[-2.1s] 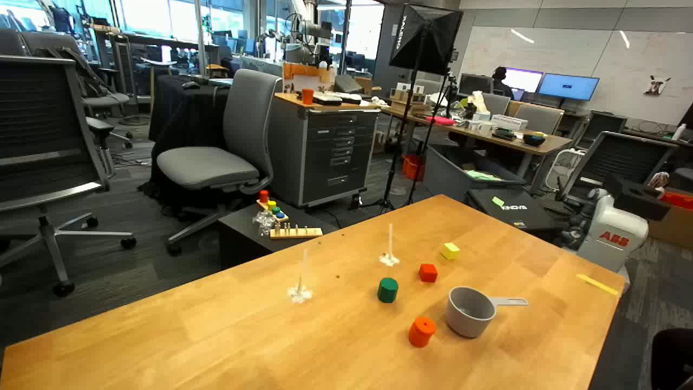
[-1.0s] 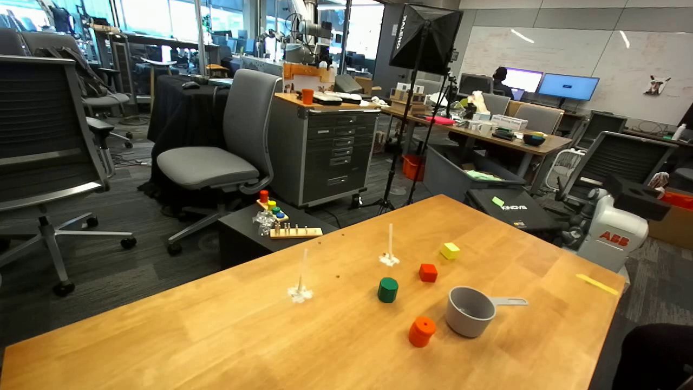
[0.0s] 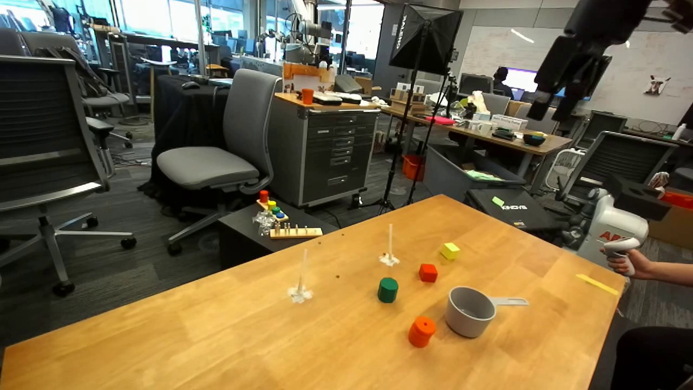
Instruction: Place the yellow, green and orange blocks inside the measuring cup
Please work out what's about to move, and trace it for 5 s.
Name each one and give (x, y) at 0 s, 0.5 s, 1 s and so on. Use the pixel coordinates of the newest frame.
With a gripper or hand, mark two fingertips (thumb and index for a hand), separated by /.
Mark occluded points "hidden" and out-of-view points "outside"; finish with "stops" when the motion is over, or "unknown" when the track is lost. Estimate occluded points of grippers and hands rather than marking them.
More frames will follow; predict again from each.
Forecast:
white VR controller: (622, 251) (676, 250) (668, 270) (656, 280) (639, 287) (644, 285) (663, 279) (682, 272) (686, 274) (682, 286) (681, 285)
human hand: (624, 249)/(602, 251) (676, 249)/(654, 250) (670, 269)/(645, 273) (656, 279)/(636, 281) (640, 287)/(625, 291) (646, 286)/(631, 291) (666, 278)/(650, 283) (687, 270)/(668, 275) (691, 271)/(671, 278) (684, 282)/(661, 288) (682, 282)/(658, 286)
gripper: (557, 122)/(534, 120) (520, 145)/(491, 145) (519, 157)/(488, 161) (523, 175)/(487, 178) (501, 195)/(464, 193) (484, 203)/(449, 202) (491, 207)/(458, 213) (498, 211)/(466, 219) (491, 215)/(460, 223) (481, 229)/(451, 235) (478, 235)/(449, 243)

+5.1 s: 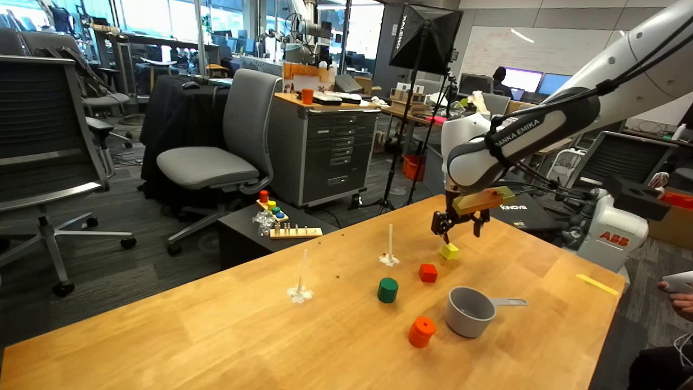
yellow cube block: (449, 251) (445, 251) (445, 251) (445, 251) (445, 251) (448, 250) (450, 240) (452, 219) (453, 208) (455, 238) (463, 262)
white VR controller: (681, 284) (683, 276) (682, 283) (680, 290) (672, 292) (667, 291) (680, 277) hidden hidden hidden hidden
human hand: (682, 281)/(658, 285) (686, 272)/(664, 277) (684, 279)/(663, 284) (682, 287)/(660, 293) (677, 291)/(648, 297) (673, 292)/(642, 297) (681, 274)/(657, 278) outside outside outside outside
gripper: (476, 236)/(448, 244) (471, 233)/(442, 241) (465, 232)/(437, 241) (464, 239)/(436, 248) (464, 242)/(436, 252) (457, 250)/(443, 256) (457, 242)/(447, 246) (457, 216)/(447, 219) (459, 208)/(449, 211) (460, 236)/(449, 241) (466, 258)/(456, 266)

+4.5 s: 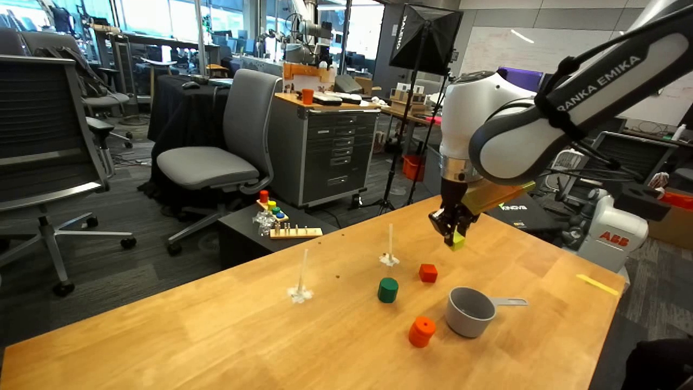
yellow cube block: (455, 241) (464, 264) (473, 271) (474, 290) (471, 305) (463, 312) stops
white VR controller: hidden hidden hidden hidden hidden hidden hidden (681, 217) (664, 217) (647, 215) (638, 218)
human hand: outside outside outside outside outside outside outside (683, 212)/(660, 213) (665, 213)/(640, 212) (649, 212)/(621, 211) (641, 215)/(613, 215)
gripper: (460, 238)/(449, 243) (467, 259)/(457, 267) (476, 266)/(466, 275) (481, 271)/(471, 281) (488, 268)/(468, 291) (490, 248)/(463, 273) (483, 219)/(459, 236) (477, 229)/(453, 245) (443, 266)/(419, 280) (422, 267)/(400, 284) (410, 265)/(391, 287)

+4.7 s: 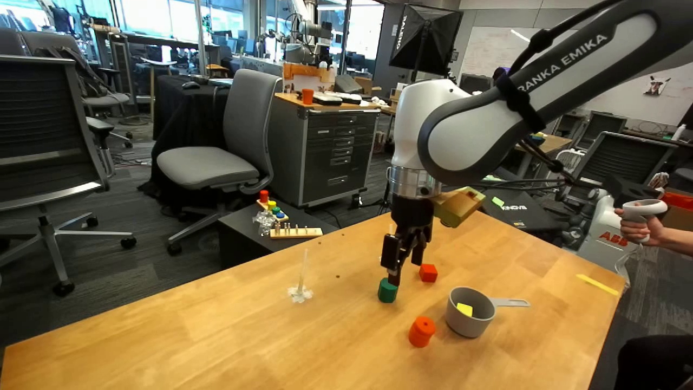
green cylinder block: (388, 290) (388, 290) (388, 290) (388, 290) (387, 291) (386, 291) (383, 266) (401, 251) (441, 273) (476, 310) (485, 313)
grey measuring cup: (472, 311) (472, 311) (472, 311) (472, 311) (472, 311) (472, 311) (472, 311) (472, 311) (472, 311) (471, 311) (459, 307)
white VR controller: (642, 215) (637, 220) (631, 226) (627, 230) (644, 222) (663, 212) (686, 192) hidden hidden hidden hidden
human hand: (644, 211)/(616, 211) (639, 217)/(612, 217) (634, 223)/(608, 223) (630, 228)/(605, 228) (647, 220)/(620, 220) (665, 210)/(636, 211) (688, 191)/(666, 192) outside outside outside outside
gripper: (416, 264)/(395, 284) (411, 266)/(392, 289) (410, 268)/(391, 290) (402, 277)/(384, 300) (391, 288)/(382, 300) (391, 287)/(382, 298) (387, 265)/(378, 275) (404, 248)/(395, 258) (443, 266)/(435, 277) (478, 308)/(472, 321) (487, 310)/(482, 324)

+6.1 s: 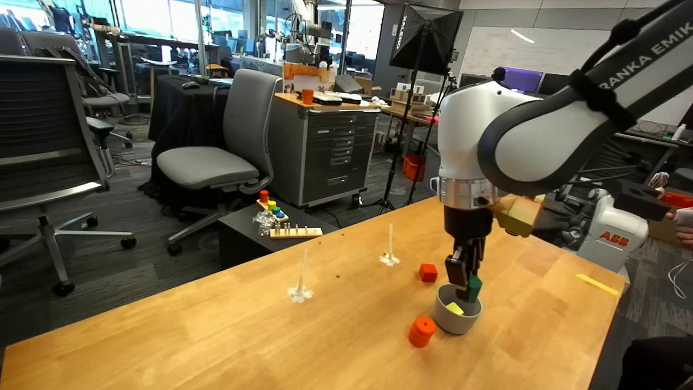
green cylinder block: (469, 288) (459, 296) stops
red-orange cube block: (428, 273) (428, 273) (428, 273) (428, 273) (428, 273) (427, 273) (424, 274) (421, 276) (415, 278) (414, 283) (408, 281)
white VR controller: (686, 219) (678, 221) (660, 220) (645, 221) (642, 231) (641, 240) (652, 243) (671, 247) (676, 246) (681, 225) (687, 211)
human hand: (689, 217)/(667, 216) (679, 219)/(655, 218) (662, 219)/(634, 217) (646, 220)/(622, 219) (643, 230)/(622, 232) (641, 239)/(624, 244) (652, 242)/(634, 248) (674, 247)/(653, 250) (680, 248)/(658, 250) (684, 224)/(663, 225) (689, 210)/(673, 210)
gripper: (471, 286)/(464, 298) (462, 274)/(447, 296) (451, 268)/(434, 290) (439, 250)/(420, 269) (435, 255)/(412, 269) (430, 272)/(400, 277) (427, 274)/(396, 276) (428, 281)/(397, 286) (425, 294)/(408, 297) (425, 291)/(410, 297) (415, 284)/(403, 290)

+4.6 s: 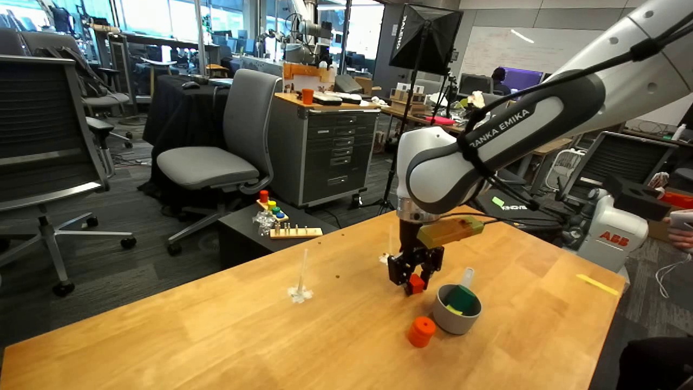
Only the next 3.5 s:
red-orange cube block: (414, 284) (406, 280) (410, 275) (428, 282) (451, 297) (472, 309) (477, 305) (474, 292)
human hand: (685, 219)/(664, 219) (690, 208)/(675, 208) outside outside outside outside outside outside
gripper: (424, 290)/(409, 295) (413, 282)/(402, 289) (416, 277)/(405, 285) (434, 279)/(423, 287) (461, 296)/(450, 305) (481, 312)/(471, 323) (484, 308)/(474, 318) (484, 291)/(470, 303)

